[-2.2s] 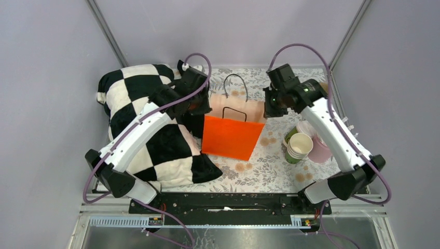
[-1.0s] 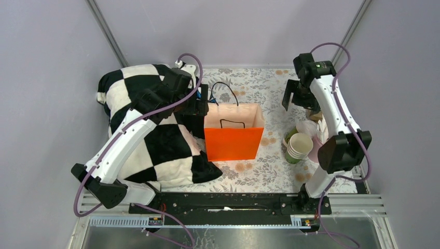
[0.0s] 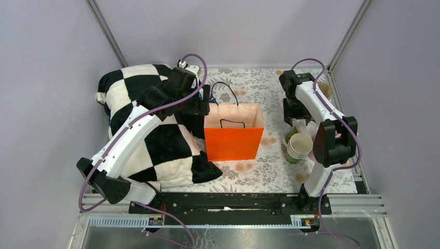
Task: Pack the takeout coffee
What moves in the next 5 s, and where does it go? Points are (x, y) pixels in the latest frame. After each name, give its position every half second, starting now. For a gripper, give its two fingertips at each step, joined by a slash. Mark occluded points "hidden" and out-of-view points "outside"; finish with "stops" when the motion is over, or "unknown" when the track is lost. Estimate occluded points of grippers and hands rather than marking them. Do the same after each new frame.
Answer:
green coffee cup: (291, 138) (290, 138) (290, 138) (289, 138) (289, 138) (289, 138) (289, 138) (290, 138) (291, 137) (292, 135) (291, 128)
white cup lid: (302, 125) (300, 127) (295, 130) (291, 132) (291, 132) (291, 132) (291, 132) (292, 132) (293, 131) (294, 129) (293, 123)
robot's right gripper: (293, 126)/(306, 125) (295, 127)/(302, 126) (290, 128)/(296, 128) (279, 131)/(291, 131) (277, 122)/(298, 126) (284, 125)/(305, 129) (284, 129)/(304, 133) (285, 130)/(305, 133) (285, 131)/(304, 133) (287, 129)/(304, 131) (286, 121)/(303, 124)

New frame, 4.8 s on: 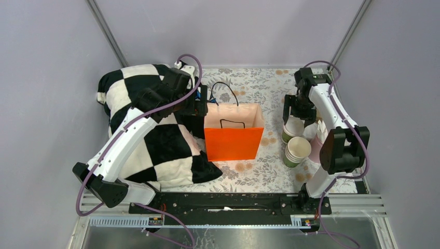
green coffee cup: (292, 131) (289, 122) (285, 108) (280, 113) (277, 115) (276, 118) (276, 119) (276, 120) (277, 120) (277, 120) (280, 117)
white cup lid: (294, 126) (291, 118) (290, 107) (287, 110) (283, 113) (282, 116) (281, 117) (281, 117) (281, 117) (283, 117) (287, 115)
robot's left gripper: (185, 108)/(207, 110) (183, 108)/(205, 109) (185, 110)/(205, 104) (187, 135)/(200, 117) (196, 151)/(205, 130) (213, 153)/(224, 134) (209, 143)/(218, 127) (213, 130)/(219, 109) (193, 97)/(208, 83) (198, 111)/(212, 107) (202, 112)/(207, 111)
robot's right gripper: (286, 124)/(303, 126) (284, 117)/(301, 120) (283, 100)/(300, 104) (281, 105)/(297, 110) (276, 107)/(291, 115) (275, 110)/(289, 119) (275, 113)/(289, 121) (275, 112)/(289, 120) (275, 111)/(289, 119) (276, 111)/(291, 118) (281, 108)/(297, 114)

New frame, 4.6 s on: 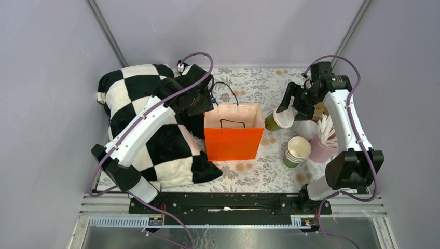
orange paper bag: (234, 132) (233, 131) (231, 131) (229, 130) (227, 127) (228, 113) (245, 110) (245, 117) (241, 121) (238, 127) (236, 130)
green coffee cup: (278, 120) (281, 116) (282, 112) (277, 109) (274, 106) (283, 104) (288, 102) (287, 106) (281, 110) (271, 112) (254, 124)
white cup lid: (284, 118) (288, 115) (290, 112) (286, 109) (283, 107) (291, 104) (295, 103) (294, 107) (289, 111) (282, 114) (267, 124)
brown cardboard cup carrier: hidden hidden hidden hidden (228, 129) (228, 114) (245, 112) (245, 118) (244, 124) (242, 128) (239, 130)
robot's left gripper: (200, 111)/(210, 108) (202, 111)/(206, 111) (203, 108)/(203, 108) (210, 95)/(210, 95) (215, 96)/(215, 96) (226, 78)/(226, 78) (234, 72)/(234, 72) (224, 92)/(224, 92) (218, 97)/(219, 97) (219, 105)/(219, 105) (215, 106)/(215, 106)
robot's right gripper: (278, 112)/(293, 119) (281, 108)/(297, 114) (286, 107)/(303, 109) (281, 108)/(298, 107) (277, 108)/(293, 104) (285, 102)/(305, 101) (287, 102)/(307, 100) (287, 105)/(306, 103) (280, 111)/(298, 107) (277, 118)/(293, 106) (264, 131)/(273, 115)

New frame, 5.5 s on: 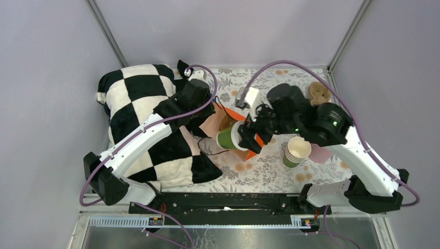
orange paper bag: (232, 131) (233, 131) (239, 131) (242, 132) (244, 133) (245, 136) (247, 134) stops
brown cardboard cup carrier: (236, 131) hidden hidden hidden (245, 129) (246, 133) stops
robot's left gripper: (213, 107)/(213, 107) (212, 109)/(212, 109) (215, 114)/(215, 114) (220, 118)/(220, 118) (222, 120)/(222, 120) (224, 120)/(224, 120) (224, 121)/(224, 121) (222, 123)/(222, 123) (222, 127)/(222, 127) (222, 128)/(222, 128) (225, 130)/(225, 130)
robot's right gripper: (240, 143)/(249, 125) (242, 145)/(250, 125) (249, 141)/(255, 121) (256, 140)/(261, 121) (253, 149)/(255, 129) (254, 160)/(253, 140) (254, 147)/(254, 127) (252, 148)/(251, 130) (260, 147)/(260, 129) (263, 142)/(264, 125) (263, 143)/(266, 126)

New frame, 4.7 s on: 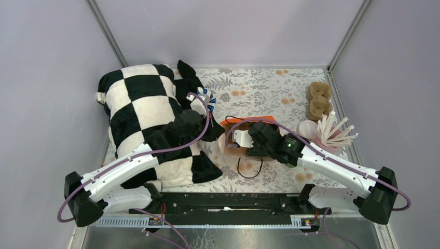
orange paper bag: (248, 136) (250, 136) (250, 135) (250, 133) (247, 131) (245, 129) (244, 127) (244, 127) (244, 128) (245, 130) (247, 131)
robot's left gripper: (224, 129)/(224, 129) (225, 131)/(225, 131) (226, 132)/(226, 132) (225, 131)/(225, 131) (224, 131)/(224, 131) (223, 131)/(223, 131) (222, 128)/(222, 128) (222, 129)/(222, 129) (220, 127)/(220, 127) (218, 124)/(218, 124) (223, 119)/(223, 119)
robot's right gripper: (264, 143)/(266, 125) (263, 142)/(266, 125) (262, 137)/(266, 121) (259, 135)/(265, 119) (257, 135)/(262, 119) (253, 132)/(255, 116) (248, 130)/(252, 115) (249, 129)/(251, 113) (249, 131)/(252, 112) (251, 141)/(255, 120) (245, 154)/(249, 132)

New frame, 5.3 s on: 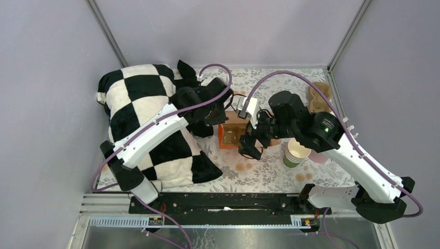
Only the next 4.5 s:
orange paper bag: (247, 129) (242, 120) stops
white wrapped straw: hidden hidden hidden (325, 129) (325, 129) (325, 129) (325, 129) (325, 126) (308, 98) (276, 88)
robot's left gripper: (222, 121)/(222, 121) (211, 112)/(220, 109) (196, 101)/(216, 96) (186, 99)/(209, 96) (187, 96)/(210, 96) (184, 95)/(208, 97) (184, 95)/(208, 97) (188, 95)/(212, 97) (189, 91)/(212, 91) (182, 91)/(206, 87)
robot's right gripper: (239, 150)/(246, 128) (260, 112)/(283, 97) (265, 105)/(290, 95) (290, 104)/(317, 103) (311, 116)/(326, 119) (313, 119)/(321, 120) (320, 122)/(321, 122) (328, 113)/(328, 113) (327, 89)/(327, 89) (291, 67)/(291, 67)

